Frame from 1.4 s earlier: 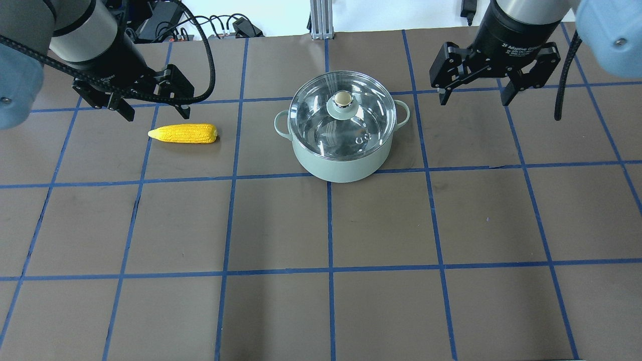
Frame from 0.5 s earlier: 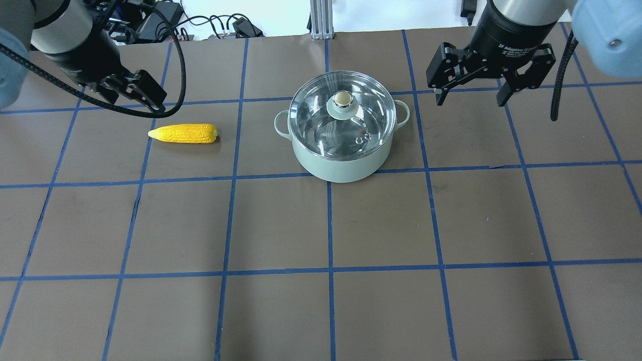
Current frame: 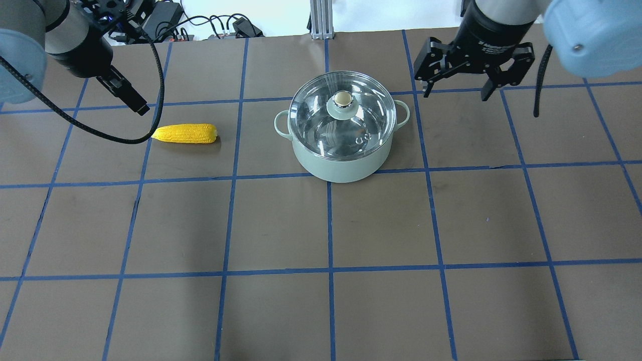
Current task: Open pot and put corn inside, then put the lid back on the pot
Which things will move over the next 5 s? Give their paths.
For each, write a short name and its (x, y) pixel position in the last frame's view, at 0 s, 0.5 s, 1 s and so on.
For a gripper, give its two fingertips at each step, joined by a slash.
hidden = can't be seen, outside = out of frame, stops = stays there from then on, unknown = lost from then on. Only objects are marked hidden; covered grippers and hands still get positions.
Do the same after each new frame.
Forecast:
yellow corn cob: (184, 133) (184, 133) (184, 133) (184, 133) (184, 133) (184, 133) (178, 132) (160, 113) (167, 96) (232, 89) (293, 91)
glass pot lid with knob: (342, 114) (342, 114) (342, 114) (342, 114) (342, 114) (342, 114) (340, 114) (340, 111) (354, 97) (429, 90) (471, 104)
robot's left gripper: (118, 86)/(145, 111) (141, 81)/(154, 112) (160, 93)/(163, 124) (177, 106)/(175, 135) (183, 114)/(180, 142) (186, 121)/(183, 147) (182, 128)/(180, 142) (163, 109)/(161, 124) (170, 90)/(168, 104) (231, 84)/(231, 98) (291, 84)/(293, 100)
robot's right gripper: (428, 95)/(482, 99) (350, 89)/(395, 97) (321, 97)/(362, 103) (321, 98)/(361, 100) (325, 98)/(364, 101) (326, 99)/(362, 103) (327, 103)/(354, 106) (331, 100)/(352, 102) (343, 82)/(368, 83) (415, 72)/(443, 72) (459, 85)/(490, 85)

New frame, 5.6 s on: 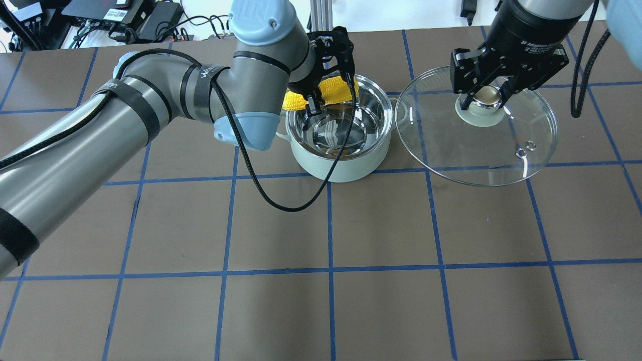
yellow corn cob: (319, 94) (328, 100) (334, 102) (339, 117) stops
glass pot lid with knob: (476, 124) (473, 111) (473, 111) (473, 111) (471, 110) (414, 102) (352, 94) (337, 106) (337, 110) stops
robot's left gripper: (317, 89)/(321, 104) (326, 95)/(330, 109) (331, 94)/(337, 112) (322, 76)/(335, 113) (239, 55)/(261, 87) (136, 66)/(171, 80) (125, 94)/(168, 89) (144, 114)/(190, 104) (159, 123)/(205, 114) (159, 134)/(206, 125) (157, 135)/(206, 125)
robot's right gripper: (463, 105)/(494, 105) (461, 94)/(491, 93) (461, 94)/(491, 93) (460, 94)/(490, 93) (459, 94)/(489, 94) (428, 81)/(457, 81) (342, 77)/(367, 80) (328, 91)/(350, 93) (327, 98)/(349, 101) stops

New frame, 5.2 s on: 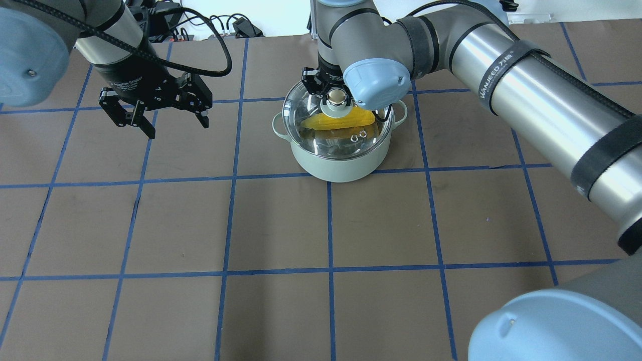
robot's left gripper: (157, 135)/(205, 125) (154, 134)/(203, 124) (153, 136)/(202, 126) (147, 135)/(197, 128) (142, 134)/(192, 128) (141, 134)/(191, 128) (142, 134)/(191, 129) stops
robot's right gripper: (326, 102)/(348, 103) (328, 104)/(349, 105) (328, 104)/(349, 105) (330, 102)/(351, 104) (330, 104)/(351, 105) (331, 105)/(352, 106) (329, 104)/(351, 105) (326, 105)/(354, 107) (324, 98)/(356, 100) (330, 84)/(368, 87) (382, 91)/(430, 92)

